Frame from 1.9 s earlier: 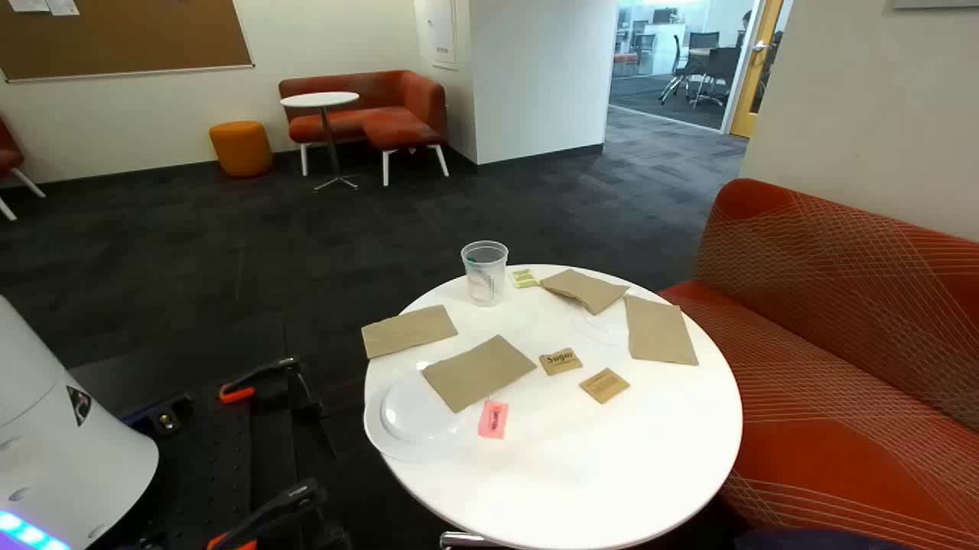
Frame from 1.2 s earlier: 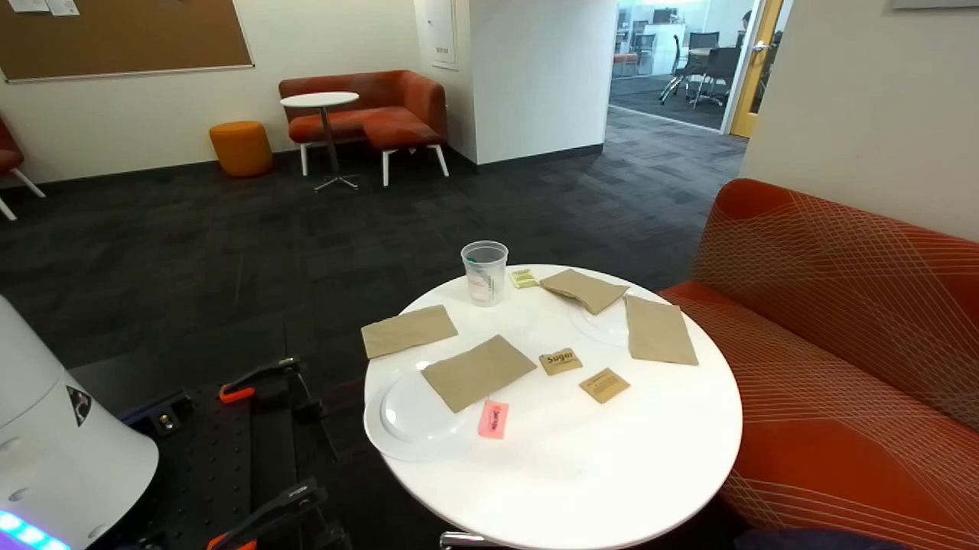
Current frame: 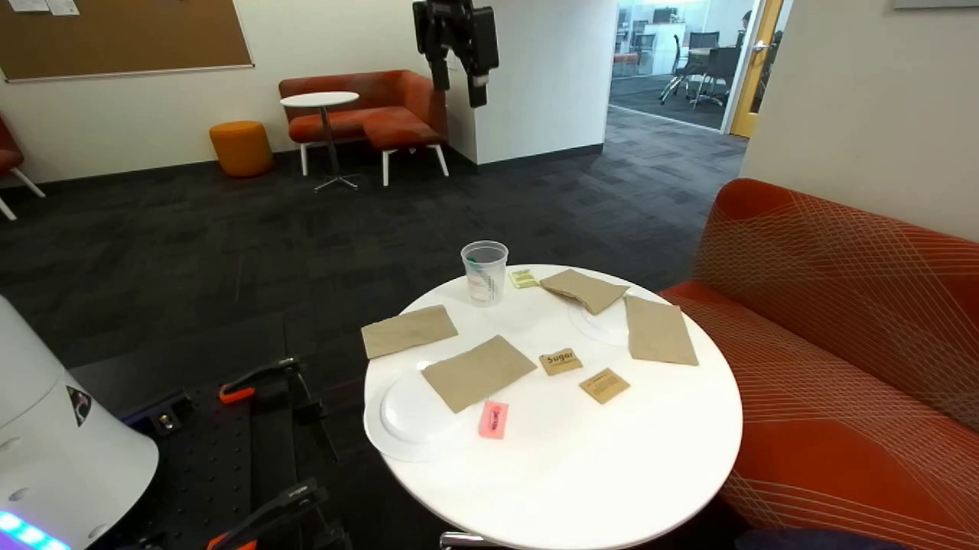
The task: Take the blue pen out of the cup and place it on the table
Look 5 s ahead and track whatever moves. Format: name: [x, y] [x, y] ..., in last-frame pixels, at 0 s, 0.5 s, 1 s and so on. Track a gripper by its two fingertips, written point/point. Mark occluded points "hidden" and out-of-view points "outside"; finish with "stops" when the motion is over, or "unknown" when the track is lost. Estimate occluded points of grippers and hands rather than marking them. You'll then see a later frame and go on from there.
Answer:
gripper: [479, 104]/[444, 90] [474, 134]/[444, 121] [468, 164]/[442, 149] [475, 189]/[450, 173] [483, 209]/[463, 196] [483, 223]/[469, 213] [480, 234]/[468, 225] [484, 244]/[472, 235] [486, 254]/[475, 245] [485, 260]/[475, 251] [485, 265]/[474, 256]

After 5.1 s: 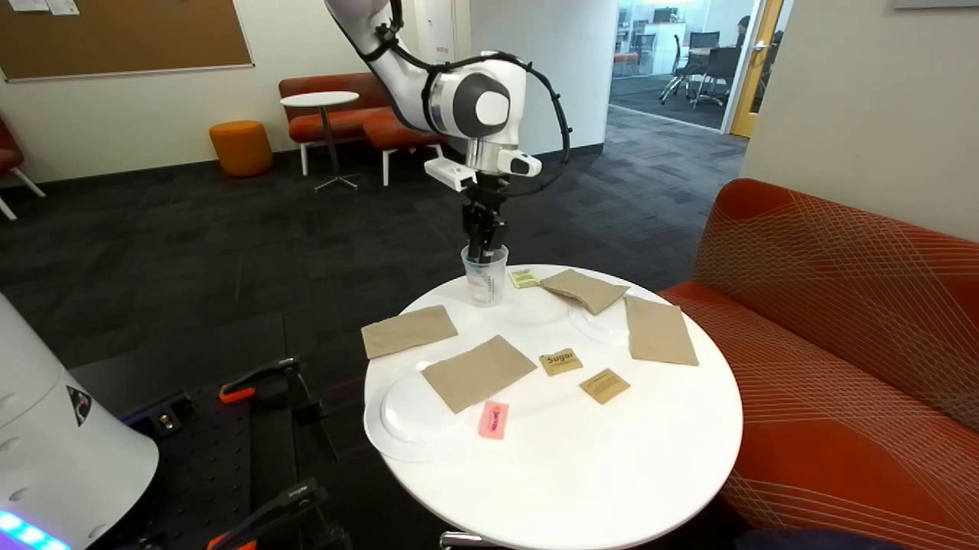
teal-capped marker pen: [482, 283] [482, 283] [484, 278] [487, 271] [490, 226] [492, 181] [511, 157] [544, 176] [543, 214] [536, 244] [527, 267]
gripper: [484, 265]/[474, 257] [482, 270]/[472, 262] [479, 270]/[474, 266] [481, 262]/[478, 260] [480, 223]/[476, 221] [476, 166]/[472, 164] [506, 142]/[502, 141] [541, 167]/[537, 165] [539, 206]/[535, 204] [526, 238]/[522, 235] [520, 256]/[517, 253]

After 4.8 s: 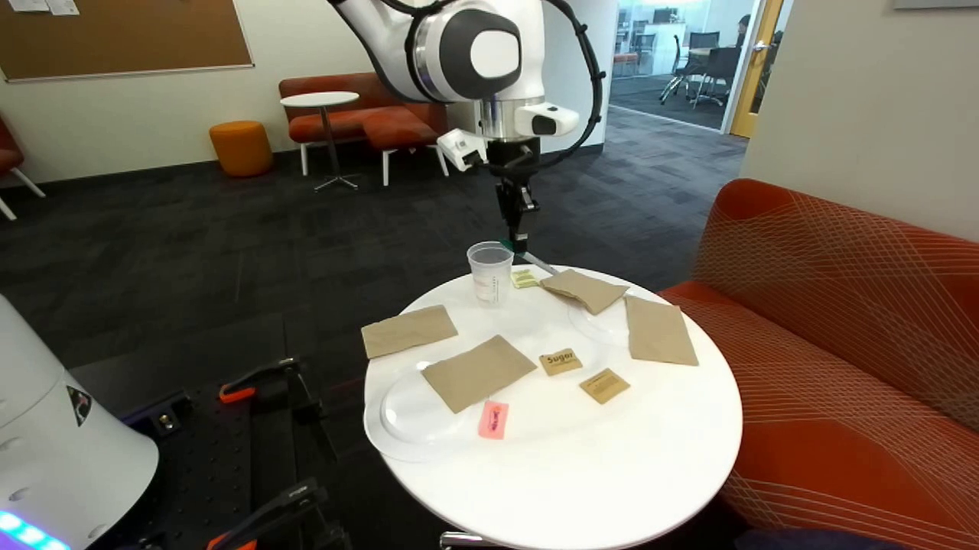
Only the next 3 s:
teal-capped marker pen: [529, 258] [525, 279] [522, 298] [518, 312] [511, 327] stops
gripper: [521, 250]/[518, 247] [518, 269]/[515, 266] [513, 292]/[510, 289] [513, 301]/[510, 297] [523, 303]/[510, 286] [542, 269]/[524, 249] [544, 222]/[525, 203]

